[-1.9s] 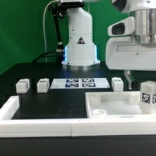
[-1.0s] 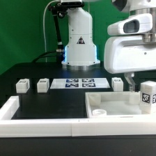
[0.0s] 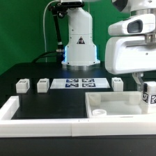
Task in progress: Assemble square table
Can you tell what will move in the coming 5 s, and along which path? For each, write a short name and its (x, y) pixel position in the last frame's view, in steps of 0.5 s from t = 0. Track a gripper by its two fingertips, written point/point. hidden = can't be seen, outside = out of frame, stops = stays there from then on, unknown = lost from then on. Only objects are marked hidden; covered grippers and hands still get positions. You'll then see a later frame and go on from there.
gripper: (146, 91)/outside (144, 91)/outside (144, 90)/outside (147, 89)/outside (141, 89)/outside (139, 90)/outside (140, 91)/outside (140, 92)/outside (146, 91)/outside (146, 91)/outside (144, 91)/outside

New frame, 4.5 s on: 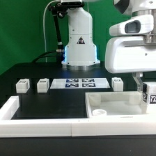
gripper: (146, 91)/outside (144, 91)/outside (145, 90)/outside (146, 90)/(155, 92) (144, 89)/outside (138, 89)/outside (138, 89)/outside (138, 91)/outside (140, 91)/outside (145, 90)/outside (143, 90)/outside

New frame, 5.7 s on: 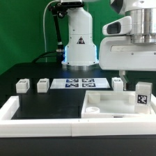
white square tabletop: (117, 105) (117, 105) (117, 105) (116, 105) (115, 105) stops
white table leg: (143, 98) (143, 98) (143, 98) (141, 98) (139, 99) (137, 99) stops
gripper: (133, 90)/outside (133, 88)/outside (132, 87)/outside (122, 85)/(151, 84) (120, 85)/(148, 84) (116, 81)/(142, 80) (113, 81)/(137, 80) (112, 81)/(134, 80) (110, 81)/(130, 80) stops

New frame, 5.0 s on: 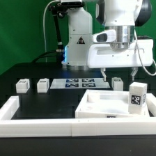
white table leg: (117, 84) (117, 84) (117, 84) (117, 84) (117, 84) (117, 84) (117, 84) (116, 81) (114, 71) (111, 69) (109, 70)
gripper: (109, 82)/(129, 81) (111, 81)/(131, 80) (109, 80)/(130, 80) (106, 81)/(126, 81) (107, 81)/(126, 81) (106, 82)/(126, 82) (111, 82)/(121, 82) (111, 82)/(120, 82) (109, 67)/(118, 67) (109, 68)/(118, 68) (103, 67)/(113, 67)

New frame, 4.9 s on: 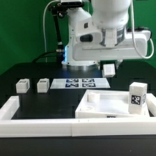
white table leg: (109, 70) (108, 70) (103, 67) (97, 66) (93, 72) (93, 75) (91, 78) (90, 80) (88, 83) (89, 86) (89, 89)
gripper: (103, 69)/(113, 68) (102, 65)/(113, 65) (98, 65)/(109, 65) (91, 63)/(102, 64) (87, 69)/(99, 69) (86, 71)/(98, 71) (85, 73)/(97, 73) (81, 78)/(94, 78) (81, 79)/(93, 79) (82, 80)/(94, 81) (81, 86)/(94, 86)

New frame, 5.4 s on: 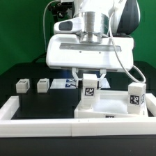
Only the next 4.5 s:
gripper: (82, 87)/(94, 88) (83, 90)/(95, 90) (82, 91)/(95, 92) (76, 90)/(101, 92) (72, 86)/(100, 88) (71, 80)/(99, 81) (75, 87)/(103, 86) (75, 89)/(103, 89) (81, 89)/(94, 88) (81, 89)/(93, 88)

